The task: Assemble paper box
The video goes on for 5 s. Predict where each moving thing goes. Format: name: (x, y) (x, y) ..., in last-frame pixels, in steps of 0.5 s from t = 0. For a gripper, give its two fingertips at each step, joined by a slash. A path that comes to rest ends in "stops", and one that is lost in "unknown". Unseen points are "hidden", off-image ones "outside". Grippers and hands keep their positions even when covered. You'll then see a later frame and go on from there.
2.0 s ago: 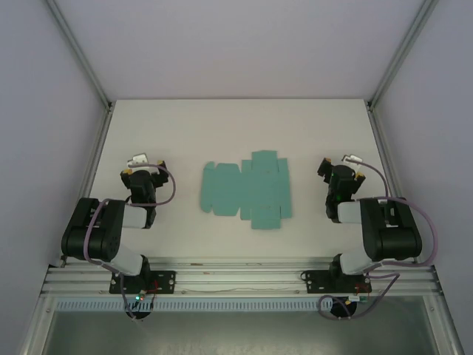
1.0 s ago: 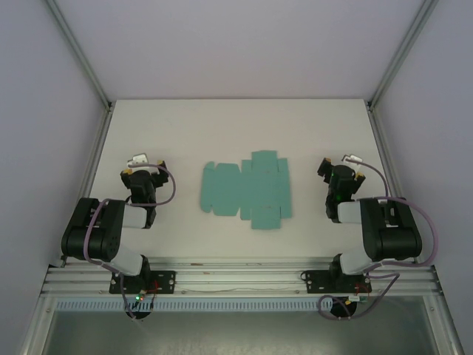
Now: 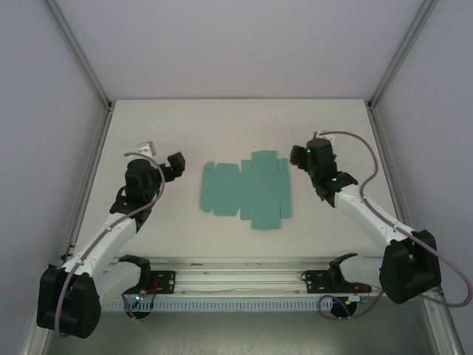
teal paper box blank: (248, 189) (249, 189) (249, 189) (250, 184) (250, 163) (246, 153) (242, 153) (245, 154) (250, 180) (244, 187) (238, 193)
robot's left gripper: (156, 159)/(180, 155) (185, 183)/(206, 181) (199, 189)/(216, 186) (223, 181)/(223, 180) (220, 160)/(220, 160) (210, 156)/(210, 156) (208, 158)/(208, 158) (195, 165)/(209, 164) (181, 181)/(201, 174) (183, 184)/(204, 177) (187, 176)/(208, 169)
robot's right gripper: (294, 150)/(316, 151) (273, 183)/(282, 183) (276, 188)/(284, 189) (276, 187)/(284, 188) (281, 168)/(304, 169) (284, 165)/(293, 162) (286, 164)/(288, 163) (286, 162)/(286, 162) (281, 176)/(281, 176) (269, 168)/(269, 168) (253, 165)/(253, 165)

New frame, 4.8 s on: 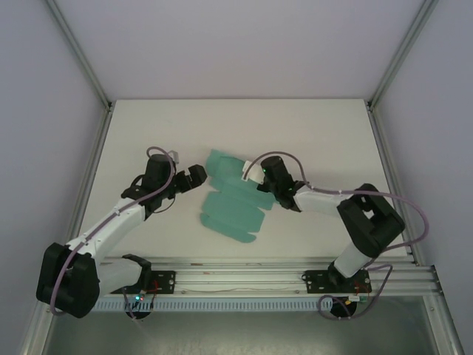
robot's left gripper: (184, 181)/(205, 174) (196, 157)/(216, 150) (213, 161)/(226, 156) (219, 160)/(229, 156) (228, 158)/(232, 156) (204, 169)/(219, 165) (168, 193)/(190, 185) (176, 188)/(198, 182) (190, 185)/(211, 182) (201, 185)/(222, 183) (201, 183)/(224, 183)
robot's right gripper: (258, 167)/(258, 167) (248, 162)/(248, 162) stops

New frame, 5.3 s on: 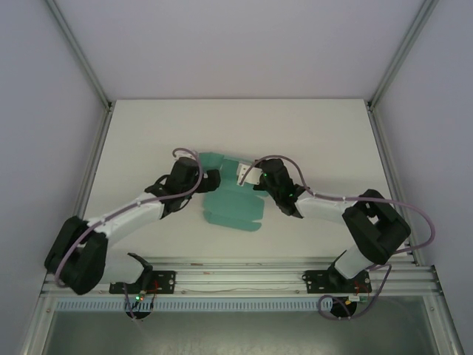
teal paper box blank: (236, 191) (237, 180) (236, 177) (234, 178) (248, 186) (249, 184) (242, 178) (245, 176) (248, 177) (252, 180) (253, 182)
robot's left gripper: (192, 175)/(217, 175) (161, 167)/(185, 160) (167, 152)/(189, 144) (187, 153)/(208, 148) (202, 164)/(221, 163) (206, 168)/(223, 169) (174, 160)/(197, 159) (187, 164)/(207, 169) (208, 163)/(224, 170) (217, 162)/(232, 170) (226, 164)/(239, 172)
robot's right gripper: (251, 162)/(251, 162) (244, 152)/(244, 152) (241, 150)/(241, 150) (240, 153)/(240, 153) (243, 153)/(243, 153) (242, 152)/(242, 152) (244, 147)/(244, 147) (251, 145)/(251, 145) (256, 147)/(256, 147) (261, 151)/(261, 151) (258, 155)/(258, 155)

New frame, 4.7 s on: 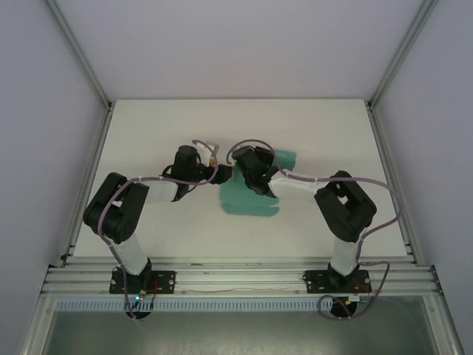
teal paper box blank: (253, 181) (253, 183) (253, 184) (253, 184) (252, 184) (253, 185) (252, 187) (250, 190) (248, 194) stops
robot's left gripper: (220, 161)/(234, 169) (228, 165)/(239, 171) (222, 169)/(236, 176) (231, 159)/(243, 167) (236, 163)/(243, 168) (234, 167)/(239, 170) (238, 164)/(245, 169) (237, 166)/(240, 167) (236, 168)/(238, 169) (236, 169)/(239, 170) (235, 173)/(239, 175)
robot's right gripper: (261, 151)/(261, 151) (258, 156)/(258, 156) (264, 156)/(264, 156) (263, 157)/(263, 157) (263, 159)/(263, 159) (264, 160)/(264, 160) (264, 163)/(264, 163) (259, 166)/(263, 157) (253, 162)/(271, 144) (246, 159)/(262, 145) (244, 168)/(257, 155)

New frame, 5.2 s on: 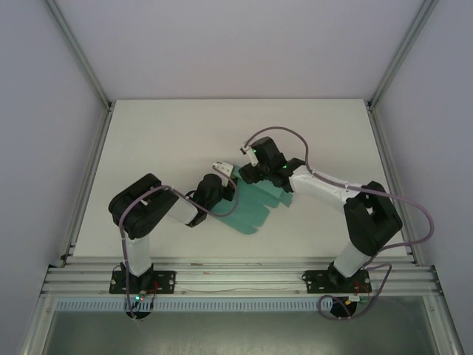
teal paper box blank: (249, 198) (246, 196) (241, 194) (236, 192) (234, 188) (233, 195) (233, 194) (234, 193) (239, 193) stops
robot's left gripper: (234, 174)/(238, 176) (232, 172)/(232, 173) (228, 164)/(229, 164) (228, 175)/(229, 175) (227, 169)/(228, 169) (218, 174)/(226, 175) (221, 176)/(229, 177) (228, 174)/(229, 174) (227, 174)/(227, 174) stops
robot's right gripper: (241, 172)/(254, 159) (246, 172)/(263, 159) (266, 186)/(284, 172) (265, 181)/(267, 179) (263, 179)/(263, 178) (260, 181)/(261, 181) (261, 184)/(261, 184) (262, 183)/(263, 182) (268, 181)/(291, 165) (267, 171)/(291, 158) (253, 170)/(275, 158)

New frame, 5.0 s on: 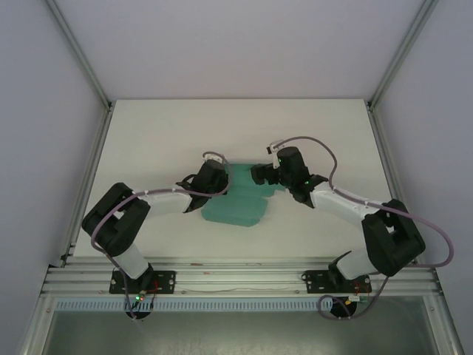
teal paper box blank: (240, 192) (235, 189) (231, 185) (230, 187) (229, 188) (228, 190) (230, 192) (227, 195) (232, 192) (239, 188) (240, 189)
robot's left gripper: (224, 176)/(225, 176) (212, 165)/(213, 165) (207, 167)/(207, 167) (209, 172)/(209, 172) (208, 172)/(209, 172) (207, 174)/(208, 174) (210, 176)/(211, 176) (213, 176)/(213, 176) (213, 178)/(214, 178) (216, 178)/(216, 178) (218, 178)/(218, 178)
robot's right gripper: (253, 170)/(275, 157) (272, 177)/(297, 169) (268, 182)/(293, 176) (248, 174)/(271, 165) (247, 177)/(271, 166) (279, 177)/(301, 165) (270, 180)/(276, 171) (257, 187)/(259, 180) (248, 178)/(252, 174) (247, 174)/(252, 172) (244, 178)/(252, 174)

